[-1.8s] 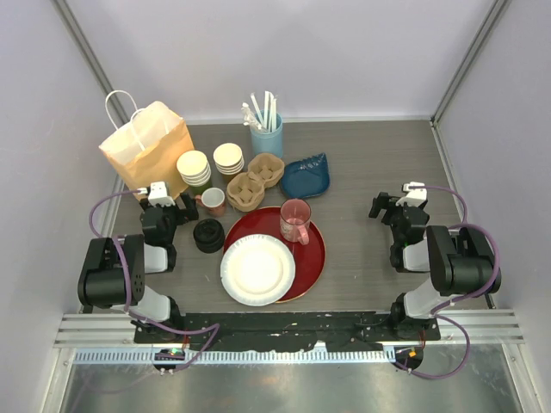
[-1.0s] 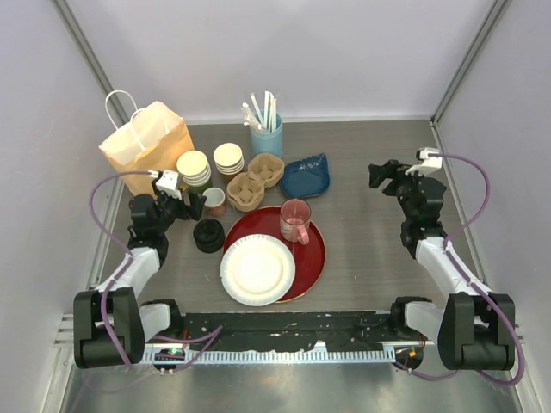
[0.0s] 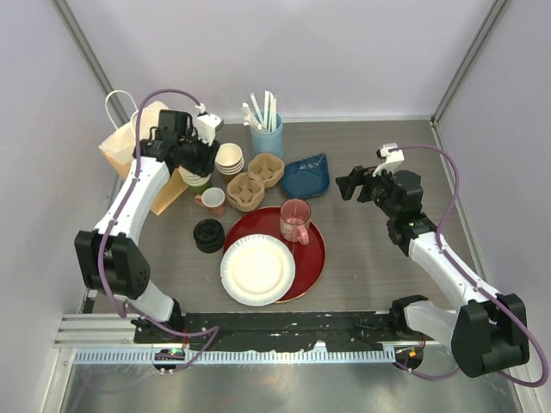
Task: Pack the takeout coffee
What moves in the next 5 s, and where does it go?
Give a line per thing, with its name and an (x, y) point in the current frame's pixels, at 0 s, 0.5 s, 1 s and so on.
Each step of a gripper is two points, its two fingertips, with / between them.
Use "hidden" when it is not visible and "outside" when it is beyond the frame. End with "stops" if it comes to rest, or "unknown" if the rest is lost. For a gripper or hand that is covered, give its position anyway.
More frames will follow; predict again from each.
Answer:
green paper cup: (195, 169) (195, 168) (195, 167) (195, 166) (192, 153) (217, 172) (248, 202) (246, 206) (274, 182) (342, 177) (355, 191)
robot's left gripper: (202, 163)/(212, 169) (202, 163)/(210, 167) (207, 167)/(208, 168) (206, 164)/(206, 164) (197, 148)/(197, 149) (234, 166)/(234, 167) (254, 206)/(254, 207) (253, 206)/(253, 206) (246, 173)/(255, 207) (203, 151)/(229, 175) (203, 160)/(229, 180)
robot's right gripper: (338, 179)/(360, 175) (337, 182)/(358, 178) (337, 182)/(359, 178) (335, 183)/(357, 179) (332, 181)/(354, 176) (322, 147)/(345, 142) (269, 157)/(288, 149) (255, 187)/(266, 181) (279, 176)/(279, 176) (369, 160)/(369, 160) (371, 191)/(371, 191)

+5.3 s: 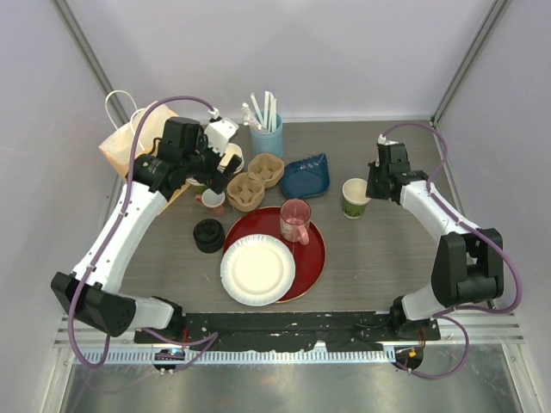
brown paper cup: (229, 161) (229, 161) (229, 161) (229, 161) (228, 160) (232, 157) (238, 154) (262, 169) (267, 191) (268, 193) (303, 172)
robot's left gripper: (202, 158)/(229, 179) (205, 158)/(229, 177) (231, 152)/(241, 162) (234, 157)/(240, 162) (236, 163)/(236, 163) (233, 157)/(233, 157) (225, 144)/(225, 144) (254, 179)/(254, 179) (262, 199)/(262, 199) (262, 193)/(262, 193) (252, 161)/(264, 197)
robot's right gripper: (371, 193)/(371, 193) (363, 192)/(379, 194) (364, 179)/(383, 181) (364, 180)/(383, 182) (364, 181)/(383, 183) (363, 181)/(382, 183) (361, 178)/(379, 180) (310, 136)/(334, 132) (264, 164)/(282, 158) (273, 169)/(273, 169) (316, 148)/(316, 148)

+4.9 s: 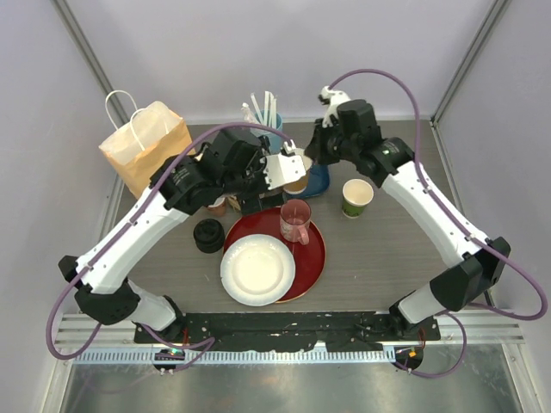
brown paper cup: (295, 171) (371, 183) (401, 191) (398, 196) stops
robot's left gripper: (254, 162)/(265, 198) (215, 156)/(238, 184) (203, 166)/(226, 190) (206, 169)/(228, 192) (203, 183)/(222, 204) (203, 226)/(215, 237) (214, 226)/(221, 233) (215, 229)/(220, 234) (210, 231)/(217, 238) stops
robot's right gripper: (308, 152)/(308, 152) (422, 163)/(422, 163) (418, 186)/(418, 186) (418, 192)/(418, 192) (414, 179)/(432, 188) (404, 164)/(422, 172) (400, 165)/(417, 172) (399, 164)/(417, 171) stops

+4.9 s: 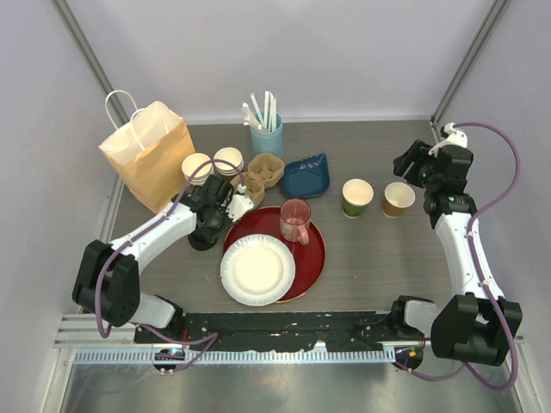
green paper cup: (356, 198) (356, 198) (356, 198) (356, 198) (356, 198) (356, 198) (356, 198) (356, 198) (356, 198) (351, 199) (347, 205)
black cup lid: (203, 231) (204, 226) (204, 219) (207, 215) (238, 201) (308, 183) (356, 190) (351, 196) (347, 191) (345, 192) (339, 192)
robot's left gripper: (211, 231)/(214, 236) (212, 233)/(212, 233) (214, 222)/(214, 222) (223, 215)/(223, 215) (234, 208)/(234, 208) (320, 193)/(320, 193) (363, 197)/(363, 197) (356, 205)/(356, 206) (351, 197)/(351, 197) (348, 199)/(348, 199) (343, 200)/(343, 200)
robot's right gripper: (397, 161)/(414, 168) (396, 161)/(414, 168) (392, 162)/(410, 169) (299, 156)/(322, 149) (273, 182)/(294, 167) (377, 151)/(406, 154) (396, 153)/(423, 162) (383, 167)/(396, 171) (367, 183)/(378, 185) (366, 191)/(368, 192) (361, 197)/(362, 197)

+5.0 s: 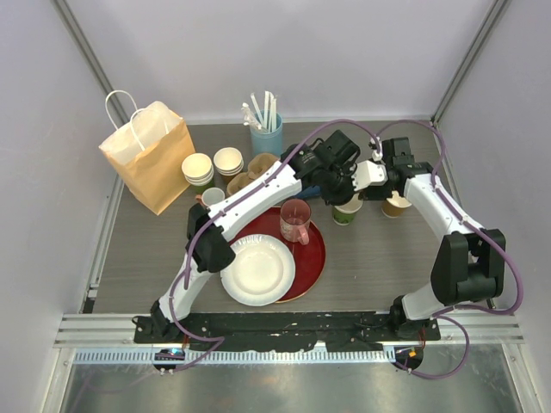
black cup lid: (338, 192) (337, 194) (342, 198) stops
robot's left gripper: (342, 200)/(342, 201) (341, 203)/(341, 203) (348, 203)/(348, 203) (350, 209)/(350, 209) (348, 212)/(348, 212) (346, 205)/(349, 217) (341, 182)/(346, 204) (219, 165)/(230, 177) (195, 200)/(205, 209) (193, 209)/(202, 217) (190, 213)/(198, 217)
robot's right gripper: (360, 198)/(360, 198) (352, 200)/(361, 200) (387, 174)/(402, 176) (389, 176)/(404, 178) (389, 176)/(403, 178) (388, 176)/(402, 178) (386, 176)/(401, 178) (383, 179)/(398, 181) (379, 181)/(394, 183) stops

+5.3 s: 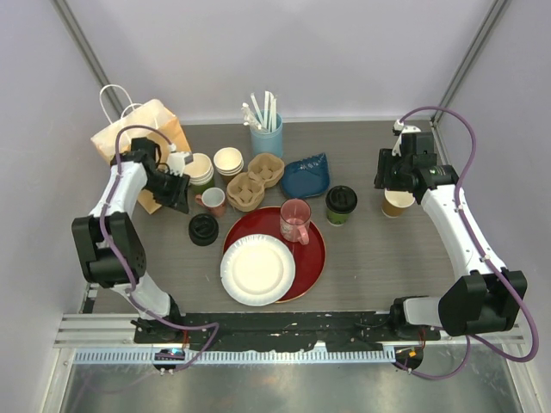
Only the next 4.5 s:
robot's left gripper: (182, 209)/(189, 211) (180, 218)/(188, 218) (185, 219)/(191, 220) (190, 220)/(194, 221) (195, 224)/(195, 224) (196, 223)/(196, 223) (198, 220)/(208, 224) (197, 226)/(206, 228) (199, 231)/(203, 231) (200, 230)/(200, 230)

